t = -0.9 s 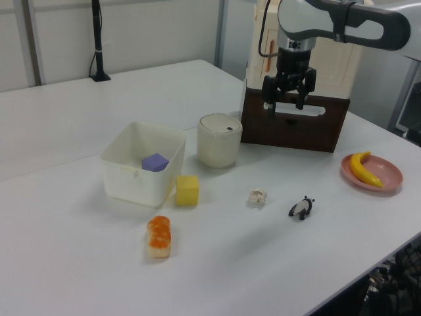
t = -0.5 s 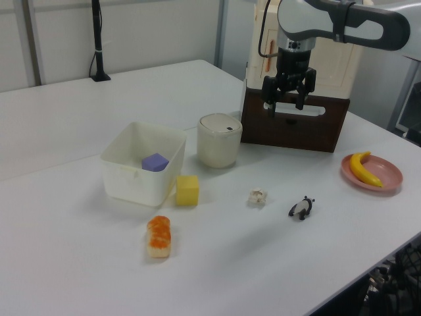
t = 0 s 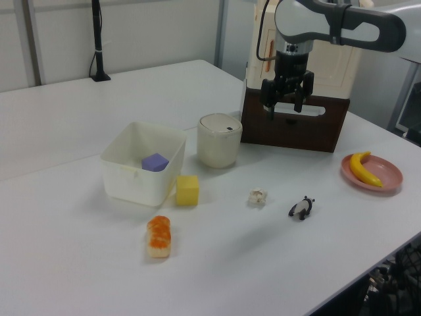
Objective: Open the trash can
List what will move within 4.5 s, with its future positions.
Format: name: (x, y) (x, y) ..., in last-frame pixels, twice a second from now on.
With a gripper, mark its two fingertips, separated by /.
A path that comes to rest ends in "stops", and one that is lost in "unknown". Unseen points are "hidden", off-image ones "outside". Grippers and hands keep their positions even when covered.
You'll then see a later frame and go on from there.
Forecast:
small cream lidded trash can: (219, 140) (219, 140) (219, 140) (219, 140) (219, 140) (219, 140) (219, 138) (218, 131) stops
gripper: (297, 112)/(271, 119) (294, 115)/(268, 122) (286, 122)/(274, 126) (274, 124)/(274, 124) (248, 117)/(248, 118) (229, 125)/(229, 125) (225, 123)/(225, 123) (244, 115)/(244, 115) (271, 110)/(269, 111) (289, 105)/(269, 113)

